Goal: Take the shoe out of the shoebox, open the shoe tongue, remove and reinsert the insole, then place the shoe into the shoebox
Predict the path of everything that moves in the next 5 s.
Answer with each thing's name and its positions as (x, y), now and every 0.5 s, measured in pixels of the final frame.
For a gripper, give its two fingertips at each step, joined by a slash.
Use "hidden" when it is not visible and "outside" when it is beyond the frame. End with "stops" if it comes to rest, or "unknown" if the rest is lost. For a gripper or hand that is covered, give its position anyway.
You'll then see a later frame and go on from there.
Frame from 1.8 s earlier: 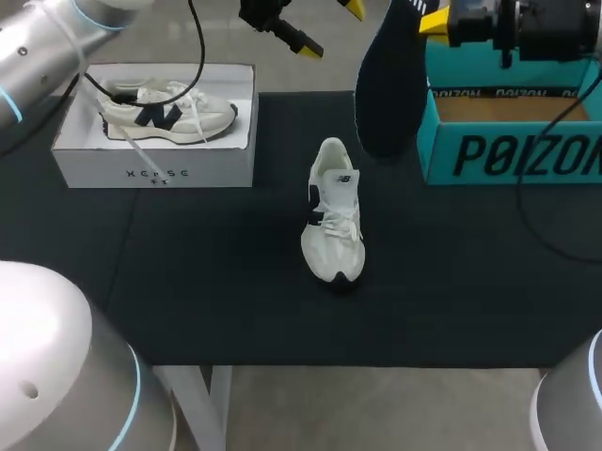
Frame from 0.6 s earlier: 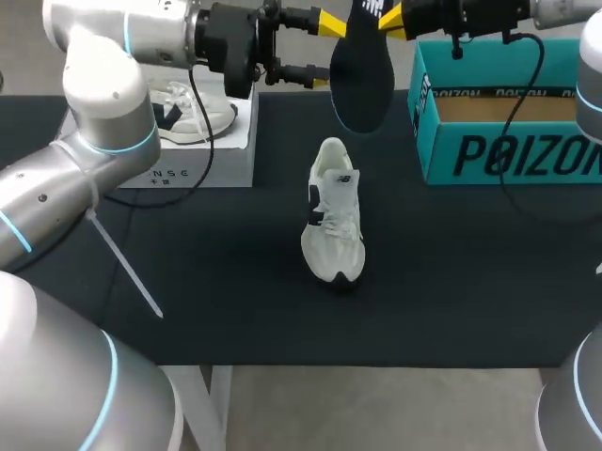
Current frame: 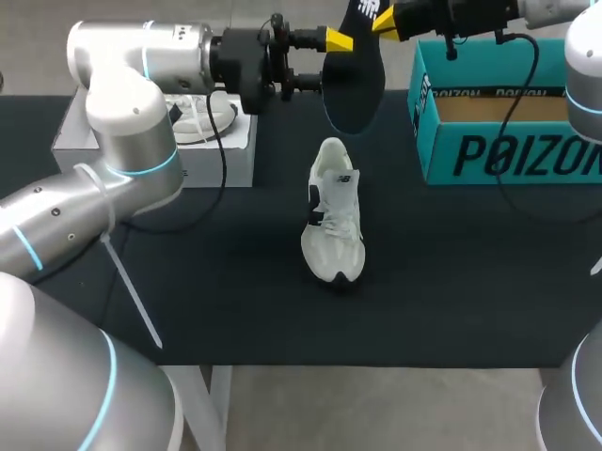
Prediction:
black and blue insole: (356, 54) (357, 54) (363, 65) (360, 64) (354, 60) (357, 53) (363, 45) (365, 46) (365, 49) (363, 52) (364, 55)
robot's left gripper: (351, 47)/(351, 79) (353, 68)/(353, 70) (359, 71)/(359, 73) (357, 68)/(357, 70) (350, 59)/(350, 62) (352, 55)/(352, 58) (353, 41)/(352, 44) (357, 40)/(357, 43) (360, 40)/(360, 42) (360, 34)/(360, 35) (359, 30)/(358, 30)
robot's right gripper: (372, 27)/(373, 28) (374, 26)/(374, 27) (383, 15)/(388, 38) (395, 10)/(403, 60) (400, 24)/(410, 73) (405, 28)/(414, 77) (401, 34)/(410, 83) stops

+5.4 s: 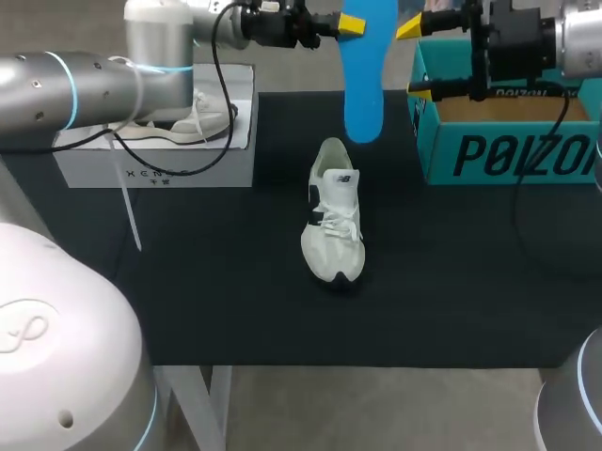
black and blue insole: (366, 53) (366, 51) (363, 58) (368, 65) (373, 70) (374, 72) (375, 74) (375, 74) (375, 75) (375, 75) (368, 75)
robot's left gripper: (364, 30)/(364, 28) (364, 27)/(364, 26) (365, 38)/(365, 36) (363, 39)/(363, 37) (370, 46)/(370, 43) (371, 47)/(372, 45) (374, 49)/(374, 47) (371, 51)/(372, 48) (371, 51)/(372, 49) (371, 51)/(371, 48) (366, 51)/(366, 49)
robot's right gripper: (396, 36)/(406, 85) (390, 34)/(400, 82) (389, 32)/(400, 80) (384, 29)/(409, 65) (375, 3)/(417, 25) (366, 18)/(420, 30) (348, 24)/(405, 33) (342, 27)/(402, 23) (340, 24)/(399, 20) (339, 21)/(398, 17) outside/(397, 3)

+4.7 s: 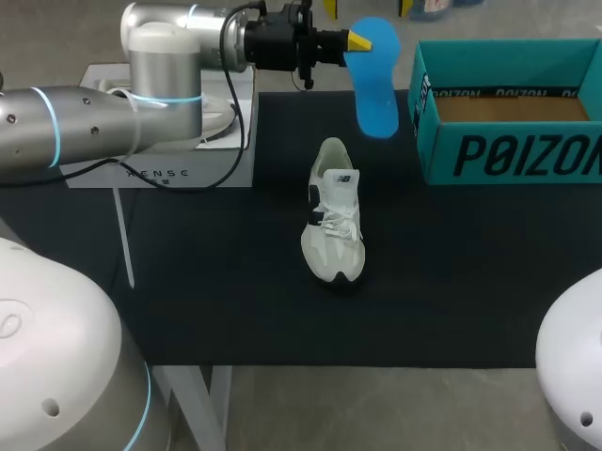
black and blue insole: (374, 75) (363, 74) (362, 73) (362, 73) (364, 72) (365, 68) (363, 67) (360, 61) (362, 50) (365, 41) (368, 32)
robot's left gripper: (370, 51)/(370, 48) (359, 50)/(359, 47) (360, 48)/(361, 45) (358, 48)/(358, 46) (359, 49)/(360, 47) (360, 41)/(360, 40) (361, 51)/(361, 52) (359, 45)/(359, 46) (357, 32)/(357, 34) (362, 33)/(363, 35) (364, 35)/(364, 38)
robot's right gripper: (337, 18)/(396, 16) outside outside/(423, 11) outside/(425, 23) outside/(416, 33) outside/(420, 35) outside/(421, 38) outside/(423, 40) outside/(425, 42) stops

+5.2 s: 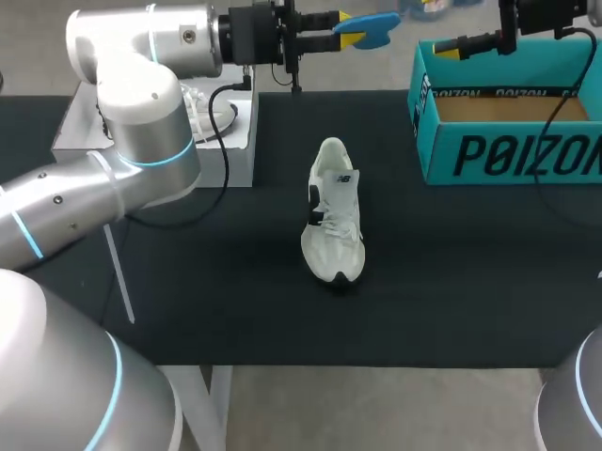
black and blue insole: (370, 28) (367, 29) (368, 29) (376, 26) (384, 23) (391, 23) (394, 25) (406, 22) stops
robot's left gripper: (364, 31)/(364, 34) (367, 35)/(367, 38) (356, 39)/(356, 42) (364, 38)/(364, 41) (379, 32)/(378, 35) (386, 31)/(386, 34) (382, 17)/(379, 48) (335, 22)/(325, 76) (277, 62)/(265, 117) (197, 35)/(193, 89) (208, 19)/(202, 72)
robot's right gripper: outside/(432, 47) (426, 4)/(435, 51) (425, 1)/(432, 48) (402, 16)/(406, 43) (396, 23)/(398, 38) (394, 30)/(395, 34) (398, 32)/(398, 35) (410, 28)/(410, 31) (412, 31)/(412, 34) (410, 32)/(410, 34) (410, 25)/(410, 27)

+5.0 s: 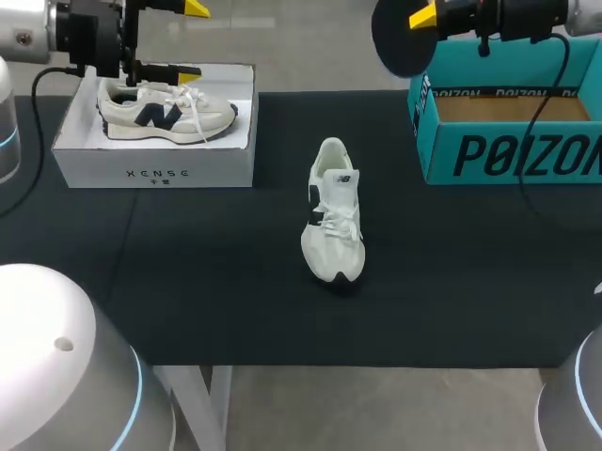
black and blue insole: (405, 21) (403, 9) (401, 8) (377, 21) (366, 57) (363, 65) (345, 84) (343, 103) (339, 116) (336, 132) (334, 151)
robot's right gripper: (410, 25)/(410, 27) (408, 9)/(408, 11) (404, 9)/(404, 11) (381, 39)/(382, 39) (370, 90)/(371, 90) (369, 90)/(370, 90) (348, 107)/(349, 107) (346, 125)/(347, 125) (342, 137)/(343, 137) (340, 151)/(341, 151) (336, 172)/(337, 172)

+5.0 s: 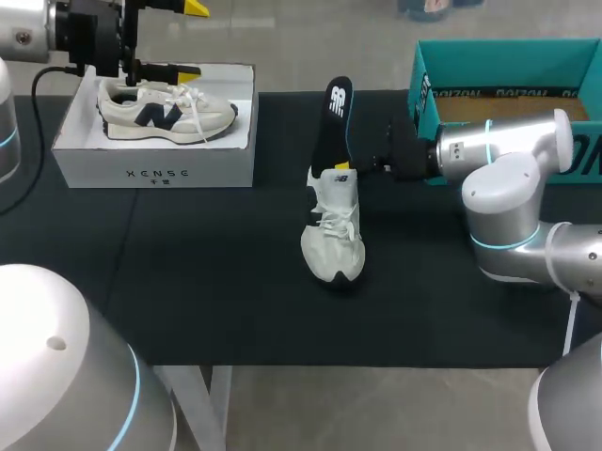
black and blue insole: (334, 151) (339, 153) (333, 156) (334, 172) (332, 178) (331, 187) (332, 190) (332, 197) (332, 204) (332, 212) (332, 217)
robot's right gripper: (336, 172)/(337, 172) (337, 158)/(344, 159) (336, 167)/(337, 168) (334, 175)/(339, 176) (337, 164)/(338, 164) (335, 181)/(337, 181) (335, 160)/(339, 161) (334, 180)/(335, 180) (332, 164)/(339, 166) (332, 171)/(333, 171) (330, 182)/(331, 182)

